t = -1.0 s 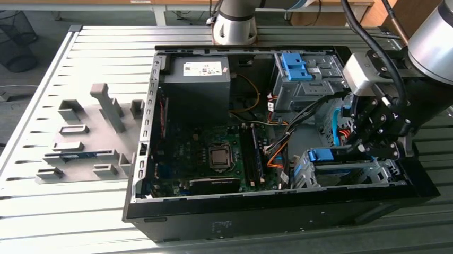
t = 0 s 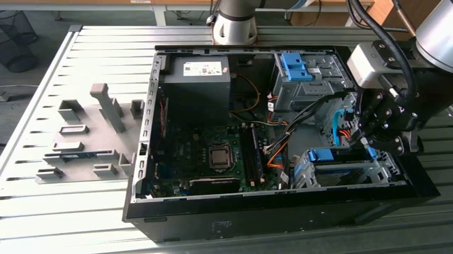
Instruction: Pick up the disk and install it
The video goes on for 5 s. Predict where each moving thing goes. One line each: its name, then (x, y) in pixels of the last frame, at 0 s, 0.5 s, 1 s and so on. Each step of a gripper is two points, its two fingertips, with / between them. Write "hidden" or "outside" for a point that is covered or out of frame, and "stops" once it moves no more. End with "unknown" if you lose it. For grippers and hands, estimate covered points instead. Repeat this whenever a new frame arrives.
black robot gripper: (349, 142)/(354, 146) (349, 142)/(354, 146) (349, 142)/(354, 146) (348, 141)/(353, 145) (348, 140)/(353, 145) (348, 139)/(353, 144) (347, 138)/(352, 143) (346, 137)/(351, 142) (344, 137)/(349, 142) (346, 134)/(351, 139) (345, 132)/(350, 136)

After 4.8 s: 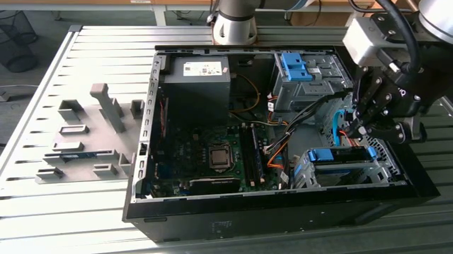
black robot gripper: (347, 133)/(352, 137) (343, 131)/(348, 135) (342, 126)/(347, 131) (343, 121)/(348, 126) (341, 116)/(346, 121) (340, 113)/(345, 118) stops

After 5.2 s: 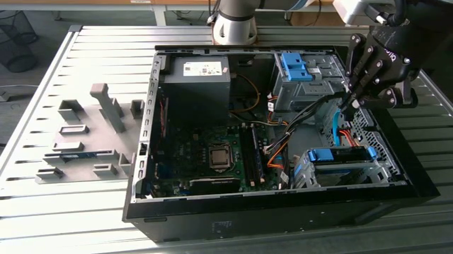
black robot gripper: (340, 109)/(345, 114) (340, 110)/(345, 115) (340, 112)/(345, 116) (341, 113)/(346, 118) (342, 115)/(347, 120) (344, 120)/(349, 124) (344, 123)/(349, 127) (344, 126)/(349, 130) (343, 127)/(348, 131) (341, 128)/(346, 132) (339, 129)/(344, 133)

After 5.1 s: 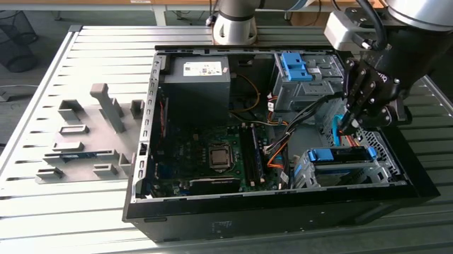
black robot gripper: (339, 129)/(344, 133) (338, 132)/(343, 136) (337, 135)/(342, 139) (336, 137)/(341, 141) (336, 139)/(341, 143) (337, 142)/(342, 146) (337, 143)/(342, 147) (336, 144)/(341, 148) stops

